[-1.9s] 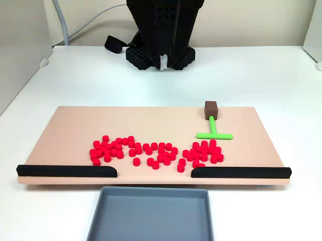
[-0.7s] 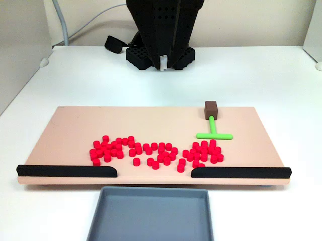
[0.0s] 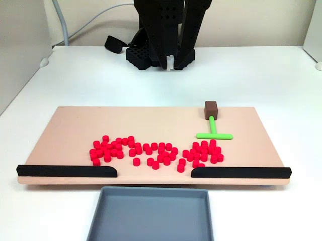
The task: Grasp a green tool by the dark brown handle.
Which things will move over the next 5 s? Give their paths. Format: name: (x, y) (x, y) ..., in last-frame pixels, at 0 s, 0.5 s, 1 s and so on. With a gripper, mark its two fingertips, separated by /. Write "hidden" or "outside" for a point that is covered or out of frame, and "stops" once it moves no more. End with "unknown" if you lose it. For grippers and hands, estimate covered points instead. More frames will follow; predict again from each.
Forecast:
gripper: (169, 69)/(169, 69) (189, 65)/(189, 65) (207, 69)/(207, 69) (209, 72)/(209, 72) (209, 72)/(209, 72) (203, 78)/(204, 78) (206, 84)/(206, 84) (205, 88)/(205, 88) (212, 93)/(212, 93) (210, 98)/(230, 98) (200, 99)/(222, 101)

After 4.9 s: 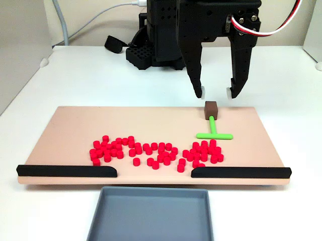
green T-shaped tool with brown handle: (213, 122) (213, 122) (213, 122) (213, 122) (213, 122) (212, 122) (212, 123) (207, 113) (201, 101) (191, 91) (175, 92)
gripper: (202, 99)/(224, 100) (200, 106)/(222, 107) (199, 110)/(219, 112) (199, 111)/(216, 113) (200, 111)/(215, 112) (201, 110)/(213, 111) (202, 110)/(212, 111) (204, 109)/(211, 110) (196, 91)/(204, 90) (176, 80)/(184, 79) (163, 81)/(172, 81)

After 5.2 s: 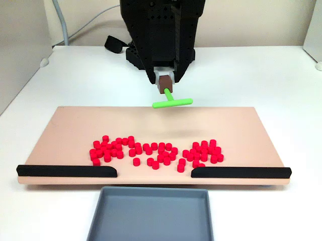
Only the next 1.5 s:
green T-shaped tool with brown handle: (169, 94) (159, 96) (158, 91) (159, 89)
gripper: (157, 85)/(166, 84) (149, 87)/(157, 87) (149, 85)/(158, 85) (154, 81)/(163, 82)

